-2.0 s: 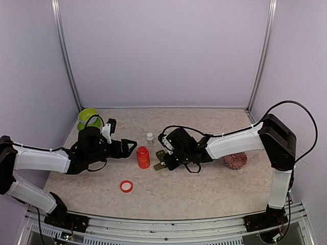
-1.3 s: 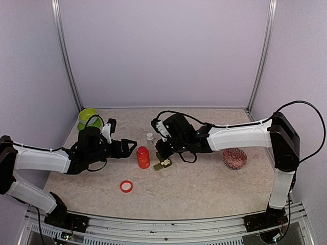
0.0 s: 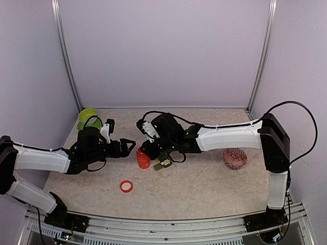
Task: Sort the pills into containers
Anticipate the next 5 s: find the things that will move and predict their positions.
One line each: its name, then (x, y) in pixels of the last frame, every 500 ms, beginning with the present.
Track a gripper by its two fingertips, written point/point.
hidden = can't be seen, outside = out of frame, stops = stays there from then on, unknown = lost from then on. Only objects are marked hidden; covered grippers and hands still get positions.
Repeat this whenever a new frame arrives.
robot's right gripper: (141, 150)/(145, 148) (156, 155)/(161, 152) (165, 155)/(170, 152) (165, 160)/(170, 157) (165, 161)/(170, 158) (165, 161)/(169, 159) (166, 160)/(168, 159) (166, 159)/(167, 159) (163, 152)/(164, 152) (147, 142)/(148, 141) (142, 148)/(144, 147)

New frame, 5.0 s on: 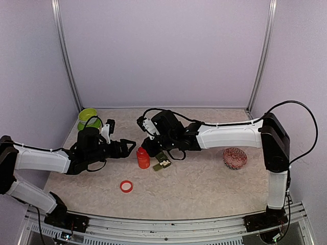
robot's right gripper: (143, 147)/(144, 146) (141, 149)/(144, 147) (154, 157)/(159, 154) (159, 162)/(164, 159) (158, 164)/(163, 161) (159, 165)/(163, 162) (160, 164)/(162, 163) (161, 163)/(163, 162) (163, 161)/(163, 161) (162, 157)/(163, 156) (163, 160)/(166, 158)

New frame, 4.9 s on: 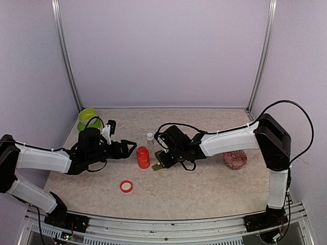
robot's right gripper: (163, 159)/(166, 157) (165, 160)/(168, 158) (165, 161)/(169, 159) (161, 159)/(166, 156) (152, 161)/(158, 157) (155, 163)/(162, 159) (156, 164)/(162, 160) (158, 163)/(161, 160) (159, 161)/(161, 160) (159, 158)/(160, 157) (158, 155)/(159, 154)

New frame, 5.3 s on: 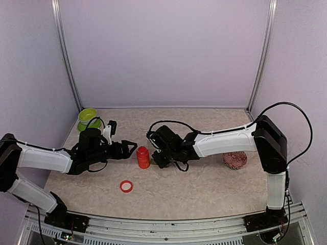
green pill organizer: (162, 160) (162, 160) (162, 160) (162, 160) (163, 159) (173, 162) (176, 163) (178, 164) stops
robot's left gripper: (122, 145)/(136, 145) (122, 145)/(136, 145) (122, 145)/(136, 145) (122, 146)/(137, 146) (122, 146)/(137, 146) (123, 146)/(137, 146) (123, 146)/(137, 146) (123, 146)/(137, 146) (123, 146)/(137, 146) (136, 144)/(149, 151) (154, 152)/(168, 157)
robot's right gripper: (158, 157)/(161, 155) (160, 153)/(169, 147) (162, 156)/(170, 151) (160, 154)/(169, 148) (161, 153)/(172, 147) (169, 157)/(181, 151) (173, 156)/(184, 150) (178, 155)/(190, 150) (182, 157)/(194, 151) (184, 155)/(199, 148) (185, 160)/(200, 153)

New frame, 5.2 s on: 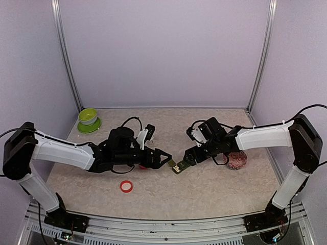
robot's left gripper: (156, 154)/(171, 157) (160, 162)/(175, 163) (162, 161)/(176, 160) (162, 162)/(177, 162) (167, 160)/(180, 159) (166, 158)/(179, 158) (165, 161)/(178, 160) (169, 161)/(180, 160) (171, 160)/(181, 160) (172, 162)/(182, 162) (177, 164)/(186, 165)
robot's right gripper: (185, 159)/(199, 153) (181, 163)/(195, 155) (181, 165)/(194, 157) (181, 164)/(193, 157) (182, 163)/(192, 158) (183, 164)/(192, 159) (184, 164)/(193, 160) (187, 160)/(194, 158) stops

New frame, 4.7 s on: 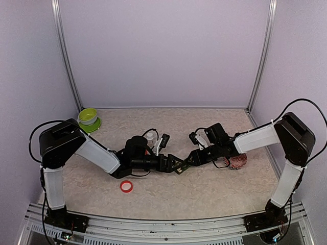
robot's left gripper: (175, 163)/(185, 164) (177, 166)/(187, 168) (181, 168)/(191, 170) (182, 168)/(192, 170) (184, 168)/(196, 173) (179, 165)/(192, 169) (177, 165)/(190, 169) (181, 169)/(193, 174) (180, 173)/(192, 177) (176, 157)/(188, 160) (169, 159)/(182, 161)

